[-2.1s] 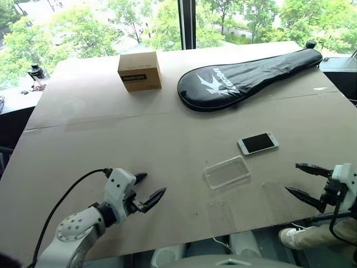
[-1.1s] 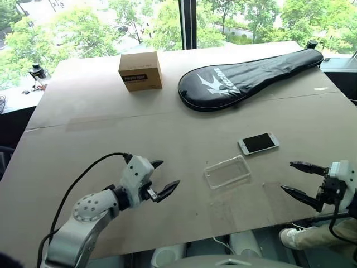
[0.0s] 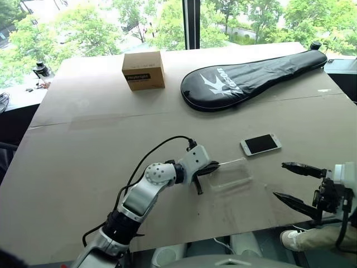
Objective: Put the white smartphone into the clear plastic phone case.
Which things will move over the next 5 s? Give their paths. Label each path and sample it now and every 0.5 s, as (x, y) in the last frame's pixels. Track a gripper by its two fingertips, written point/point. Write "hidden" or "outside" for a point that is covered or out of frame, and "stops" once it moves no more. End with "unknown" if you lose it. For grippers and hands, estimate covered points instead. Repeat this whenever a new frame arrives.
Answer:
white smartphone: (261, 145) (261, 145) (259, 144) (256, 143) (256, 145) (255, 146) (255, 144) (239, 140) (236, 129) (248, 113) (253, 125)
clear plastic phone case: (229, 174) (215, 166) (203, 156) (201, 157) (201, 157) (201, 157) (202, 157) (201, 157) (201, 157) (202, 157) (198, 157)
left gripper: (219, 162)/(220, 165) (207, 152)/(211, 163) (194, 136)/(202, 160) (186, 136)/(195, 161) (188, 138)/(198, 165) (191, 141)/(200, 169) (190, 138)/(199, 162) (187, 132)/(191, 140) (183, 123)/(184, 125) (177, 114)/(178, 116) (183, 117)/(184, 119)
right gripper: (282, 164)/(272, 192) (280, 161)/(271, 188) (276, 147)/(268, 171) (270, 132)/(263, 153) (267, 135)/(260, 156) (265, 139)/(257, 160) (264, 140)/(257, 156) (246, 132)/(245, 151) (243, 120)/(243, 139) (258, 108)/(251, 125) (262, 111)/(249, 126)

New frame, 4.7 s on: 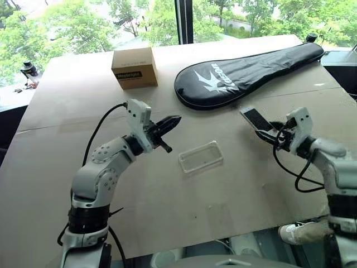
white smartphone: (259, 121) (248, 128) (248, 132) (264, 138) (276, 146) (270, 144) (265, 144) (256, 141) (244, 140) (228, 142) (216, 149)
clear plastic phone case: (201, 157) (196, 156) (197, 156) (205, 156) (209, 156) (205, 156) (201, 156) (198, 155) stops
left gripper: (180, 116)/(181, 118) (185, 117)/(186, 119) (186, 136)/(187, 138) (191, 148)/(192, 151) (196, 149)/(197, 151) (198, 149)/(199, 151) (200, 148)/(201, 150) (198, 148)/(199, 150) (194, 145)/(195, 147) (187, 142)/(189, 144) (192, 147)/(193, 149)
right gripper: (268, 122)/(255, 131) (258, 103)/(245, 123) (237, 103)/(231, 127) (256, 113)/(253, 131) (290, 129)/(283, 144) (286, 139)/(272, 152) (280, 146)/(264, 160) (270, 142)/(259, 157) (257, 136)/(253, 153) (238, 130)/(245, 150) (223, 135)/(233, 154)

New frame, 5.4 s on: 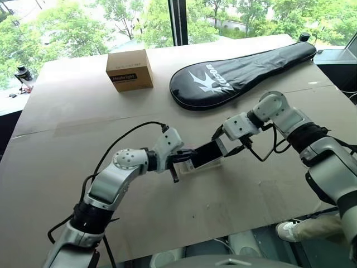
left gripper: (196, 151)/(197, 154) (199, 157)/(199, 159) (201, 159)/(202, 161) (201, 160)/(202, 162) (201, 160)/(202, 162) (202, 160)/(202, 162) (202, 160)/(202, 162) (202, 159)/(202, 162) (200, 158)/(201, 160) (185, 152)/(186, 154) (180, 155)/(181, 158)
right gripper: (212, 139)/(224, 156) (219, 138)/(231, 160) (212, 123)/(214, 132) (221, 143)/(222, 146) (212, 129)/(213, 132) (208, 129)/(209, 132) (206, 135)/(207, 138) (207, 143)/(209, 145) (209, 134)/(210, 136) (229, 136)/(231, 139) (236, 151)/(237, 154)

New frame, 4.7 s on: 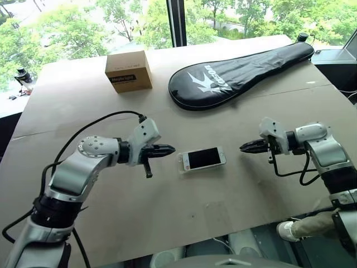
white smartphone: (204, 158) (211, 158) (210, 156) (213, 156) (214, 156) (212, 157) (211, 157) (208, 157) (205, 158) (202, 161) (203, 162)
clear plastic phone case: (200, 160) (206, 160) (209, 159) (211, 159) (212, 159) (212, 158) (211, 158) (208, 158) (205, 159) (202, 161) (203, 162)
left gripper: (175, 148)/(176, 150) (184, 160)/(184, 162) (186, 159)/(187, 161) (189, 160)/(189, 162) (190, 160)/(191, 162) (190, 160)/(191, 162) (189, 160)/(190, 162) (203, 158)/(204, 160) (204, 157)/(204, 159) (199, 156)/(201, 160) (187, 146)/(192, 155)
right gripper: (239, 147)/(240, 150) (233, 154)/(234, 156) (228, 155)/(228, 157) (239, 149)/(240, 152) (237, 148)/(238, 151) (232, 151)/(233, 154) (230, 152)/(232, 155) (225, 148)/(226, 151) (223, 151)/(223, 154) (221, 154)/(221, 159) (229, 154)/(227, 166)

